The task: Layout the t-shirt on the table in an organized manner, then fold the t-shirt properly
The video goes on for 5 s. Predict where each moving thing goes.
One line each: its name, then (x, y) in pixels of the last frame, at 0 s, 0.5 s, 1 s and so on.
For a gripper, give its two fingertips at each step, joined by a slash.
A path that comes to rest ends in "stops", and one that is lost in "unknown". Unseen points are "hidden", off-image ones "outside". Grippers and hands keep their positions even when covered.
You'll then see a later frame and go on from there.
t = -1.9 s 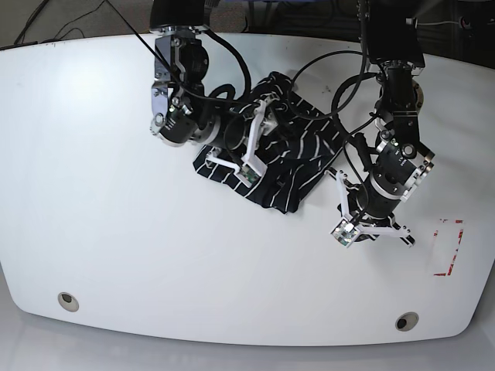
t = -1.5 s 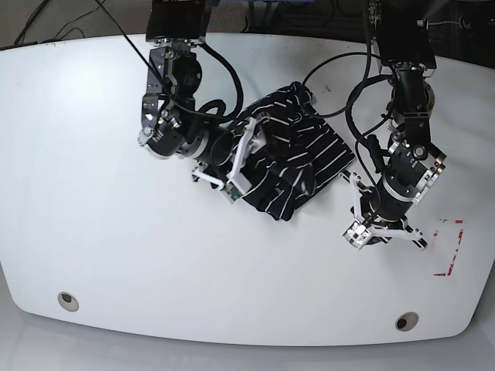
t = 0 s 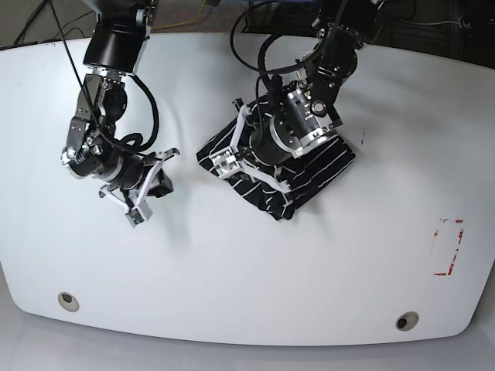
black striped t-shirt: (278, 150) (278, 150) (278, 150) (278, 150) (278, 150) (279, 150) (282, 149) (290, 150) (297, 151) stops
robot's left gripper: (228, 176)/(226, 174) (231, 158)/(230, 156) (295, 175)/(294, 173) (354, 187)/(352, 185) (290, 199)/(288, 197) (248, 161)/(246, 159) (276, 123)/(275, 121) (309, 131)/(307, 130) (307, 161)/(306, 159) (336, 190)/(334, 190) (351, 181)/(348, 180)
robot's right gripper: (169, 191)/(166, 192) (165, 176)/(164, 177) (168, 158)/(167, 159) (167, 156)/(166, 157) (178, 185)/(177, 186) (215, 178)/(214, 179) (208, 166)/(207, 167) (202, 159)/(201, 160) (206, 175)/(205, 175) (243, 198)/(242, 199) (287, 178)/(286, 179)

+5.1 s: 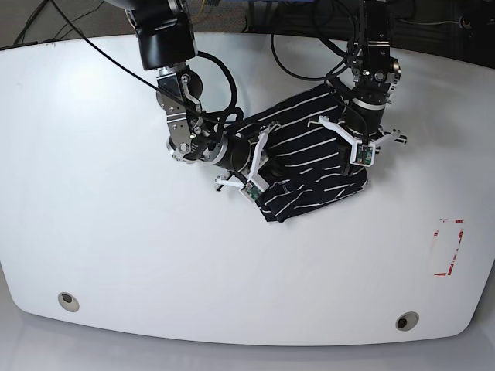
black striped t-shirt: (297, 151) (287, 146) (290, 139) (290, 139) (290, 139) (290, 139) (290, 139) (291, 139) (316, 144) (361, 141) (388, 138)
robot's left gripper: (349, 177)/(347, 177) (332, 157)/(330, 157) (346, 168)/(345, 167) (346, 195)/(344, 194) (304, 204)/(302, 203) (291, 187)/(288, 186) (269, 169)/(267, 168) (276, 153)/(275, 152) (310, 154)/(309, 153) (361, 151)/(360, 151) (390, 152)/(388, 151)
robot's right gripper: (283, 175)/(283, 176) (266, 147)/(265, 148) (268, 133)/(268, 134) (244, 166)/(243, 167) (197, 187)/(195, 188) (164, 179)/(163, 180) (158, 162)/(157, 162) (161, 154)/(160, 154) (164, 149)/(163, 149) stops

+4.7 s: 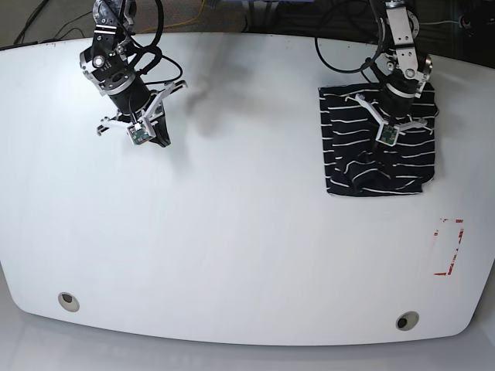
black striped t-shirt: (378, 140) (394, 136) (397, 135) (397, 135) (419, 131) (447, 125) (463, 123) stops
robot's left gripper: (379, 150)/(377, 149) (375, 165)/(373, 164) (338, 175)/(337, 174) (339, 157)/(337, 156) (362, 152)/(360, 151) (406, 144)/(405, 143) (429, 147)/(427, 147) (399, 152)/(397, 152) (376, 108)/(374, 107) (394, 92)/(392, 92) (419, 98)/(418, 97)

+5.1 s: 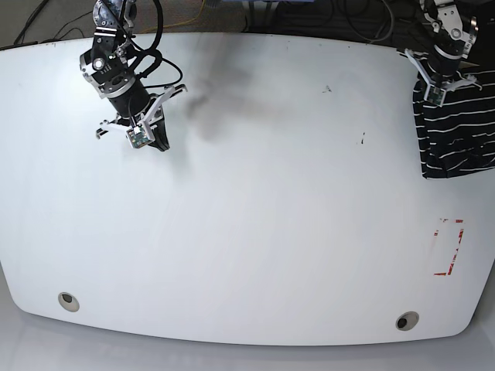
black striped t-shirt: (466, 123) (482, 130) stops
robot's left gripper: (428, 102)/(427, 101) (461, 108)/(459, 108) (464, 120)/(462, 119) (410, 147)/(408, 147) (354, 160)/(352, 159) (330, 107)/(328, 106) (337, 52)/(335, 52) (339, 18)/(338, 18) outside outside outside
robot's right gripper: (166, 149)/(165, 150) (165, 150)/(163, 150) (164, 149)/(163, 150) (163, 158)/(162, 158) (148, 152)/(147, 152) (137, 113)/(136, 113) (136, 55)/(135, 55) (138, 9)/(137, 9) outside outside outside

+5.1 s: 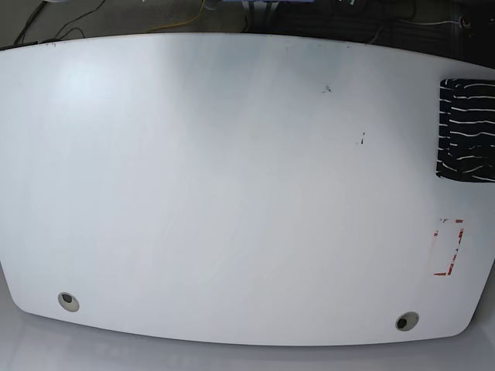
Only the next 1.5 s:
robot's left gripper: outside outside (332, 3)/(331, 3) (339, 18)/(338, 18)
robot's right gripper: outside outside outside (185, 4)/(185, 4)

